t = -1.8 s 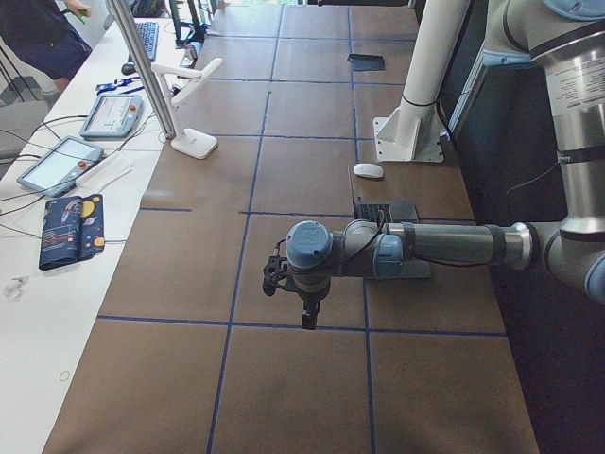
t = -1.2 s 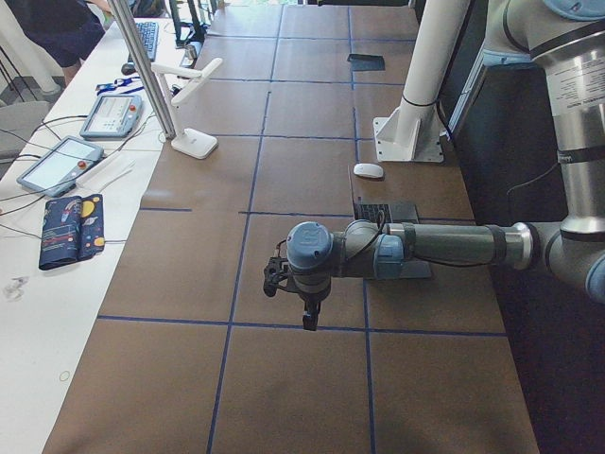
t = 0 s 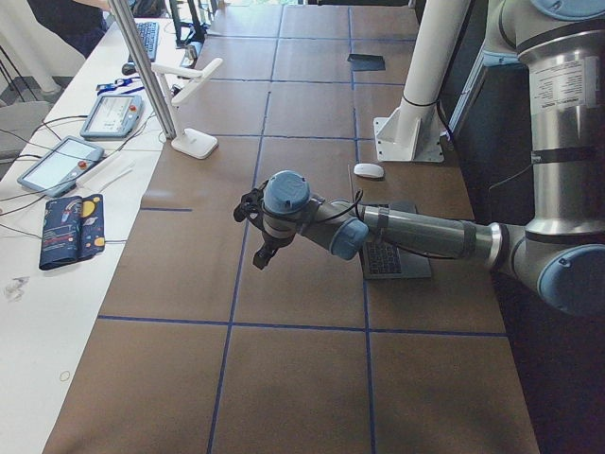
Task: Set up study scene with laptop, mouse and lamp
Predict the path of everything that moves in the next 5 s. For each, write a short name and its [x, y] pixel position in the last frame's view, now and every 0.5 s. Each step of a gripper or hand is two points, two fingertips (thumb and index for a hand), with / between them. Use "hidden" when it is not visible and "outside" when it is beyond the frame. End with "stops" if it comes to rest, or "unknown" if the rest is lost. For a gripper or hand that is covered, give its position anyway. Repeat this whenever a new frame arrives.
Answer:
grey laptop: [389, 236] [389, 236] [389, 236] [392, 236] [395, 236] [369, 229] [343, 221] [314, 205] [283, 185] [263, 168] [255, 162]
hand on the left: outside outside [39, 31]/[34, 39] [44, 47]/[39, 54] [49, 62]/[43, 70] [61, 44]/[57, 52] [74, 26]/[71, 34] [59, 20]/[56, 28] [29, 20]/[24, 28] outside outside
hand on the right: outside outside outside outside [87, 10]/[92, 15] outside outside outside [91, 45]/[92, 52] [91, 38]/[89, 44] [91, 38]/[88, 43]
robot's left gripper: [265, 266]/[284, 240] [285, 212]/[310, 196] [325, 196]/[353, 187] [347, 201]/[372, 193] [358, 200]/[364, 198] [350, 193]/[352, 193] [316, 178]/[317, 178] [279, 155]/[281, 155] [243, 133]/[245, 133] [232, 122]/[233, 122] [228, 123]/[235, 122]

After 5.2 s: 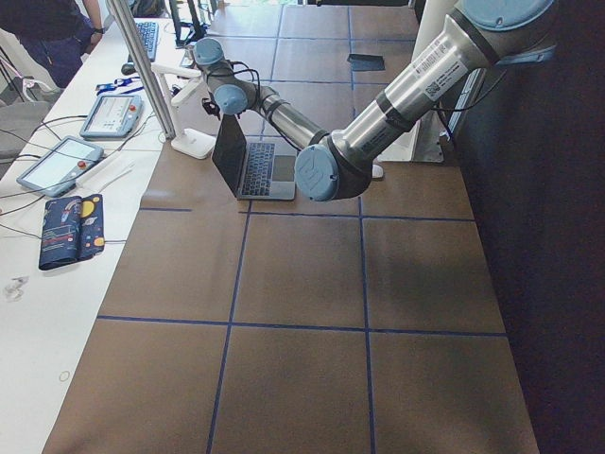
hand on the left: outside outside outside [11, 52]/[7, 59] [32, 57]/[27, 63] [36, 60]/[31, 67] [40, 64]/[35, 71] [43, 68]/[40, 75] stops
hand on the right: [92, 41]/[89, 46] outside outside [91, 29]/[96, 37] [85, 23]/[88, 30] [86, 21]/[89, 27] [88, 20]/[91, 26] [89, 18]/[93, 24] [88, 20]/[91, 26] [86, 21]/[89, 26] [84, 16]/[87, 22]
robot's left gripper: [222, 120]/[239, 119] [227, 125]/[250, 122] [238, 170]/[262, 160] [236, 232]/[257, 212] [239, 263]/[250, 234] [248, 263]/[258, 233] [249, 264]/[259, 234] stops
robot's right gripper: [322, 8]/[319, 2] [322, 8]/[319, 2] [319, 7]/[316, 1] [317, 9]/[313, 2] [318, 18]/[318, 12] [332, 32]/[332, 26] [342, 44]/[343, 37] [351, 53]/[351, 45] [356, 55]/[356, 47] [359, 58]/[358, 51] [358, 59]/[358, 55]

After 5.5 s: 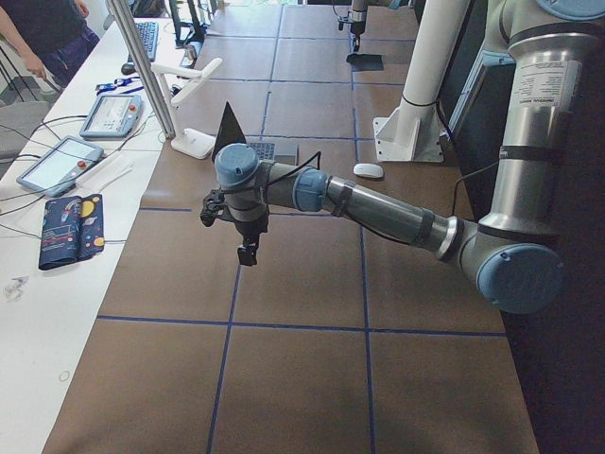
black mouse pad: [366, 62] [364, 63] [337, 83] [310, 100] [282, 115] [270, 122] stops
hand on the left: [45, 72]/[42, 78] [51, 69]/[47, 77] [55, 69]/[51, 76] stops
hand on the right: [81, 11]/[85, 17] [83, 15]/[87, 21] [87, 18]/[90, 24] stops
robot's left gripper: [254, 263]/[264, 234] [254, 262]/[264, 232] [254, 261]/[264, 232] [254, 261]/[264, 232] [253, 260]/[263, 231] [252, 257]/[262, 229] [251, 239]/[266, 214] [270, 207]/[282, 185] [304, 189]/[311, 168] [341, 185]/[343, 166] [369, 179]/[371, 162]
robot's right gripper: [357, 58]/[357, 58] [351, 63]/[351, 63] [331, 78]/[331, 77] [298, 95]/[298, 94] [268, 112]/[268, 112] [262, 115]/[263, 113] [261, 102]/[263, 94] [267, 74]/[266, 64] [290, 31]/[285, 21] [316, 4]/outside [324, 1]/outside

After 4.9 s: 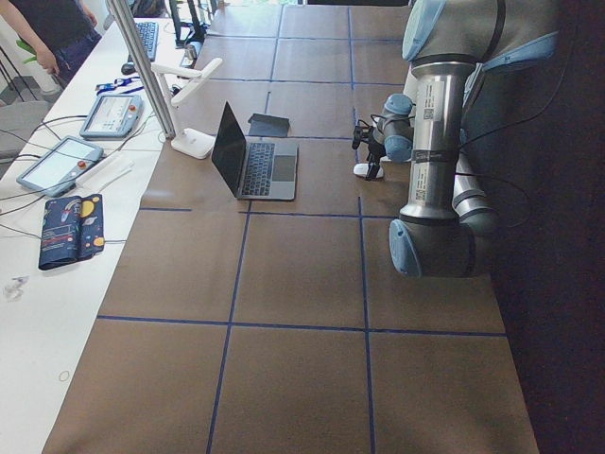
white computer mouse: [369, 170] [369, 170] [364, 165] [349, 151] [334, 136] [313, 127] [291, 122] [268, 117] stops
hand on the left: [59, 68]/[54, 75] [59, 68]/[54, 74] [59, 67]/[54, 74] [59, 67]/[54, 74] [59, 67]/[54, 74] [58, 67]/[54, 74] [58, 67]/[53, 74] [58, 67]/[53, 74] [55, 67]/[50, 73] [52, 59]/[48, 65] [50, 45]/[45, 53]
robot's left gripper: [365, 181]/[366, 163] [374, 180]/[375, 163] [374, 179]/[376, 164] [372, 175]/[374, 164] [346, 148]/[348, 137] [312, 132]/[314, 121] [280, 124]/[282, 114] [272, 125]/[274, 115] [270, 123]/[274, 108] [283, 137]/[288, 120] [294, 155]/[299, 138]

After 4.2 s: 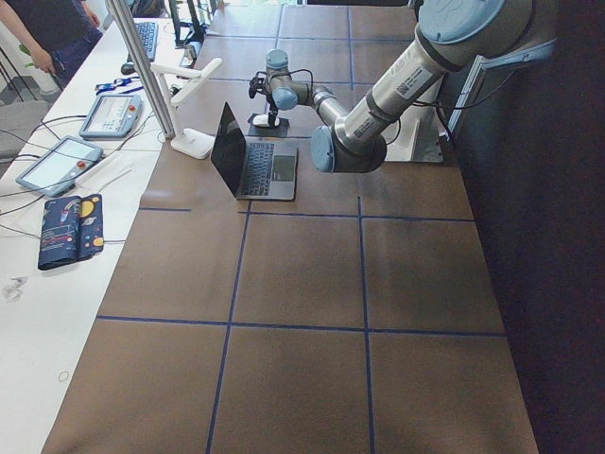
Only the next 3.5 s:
hand on the left: [54, 67]/[49, 73] [51, 53]/[47, 60] [49, 40]/[44, 48] [46, 25]/[42, 32] [52, 26]/[48, 31] [60, 32]/[55, 37] stops
robot's left gripper: [274, 127]/[278, 111] [289, 143]/[293, 126] [291, 168]/[299, 151] [275, 218]/[286, 197] [287, 278]/[295, 250] [300, 309]/[308, 277] [307, 315]/[311, 280] [306, 334]/[310, 298]

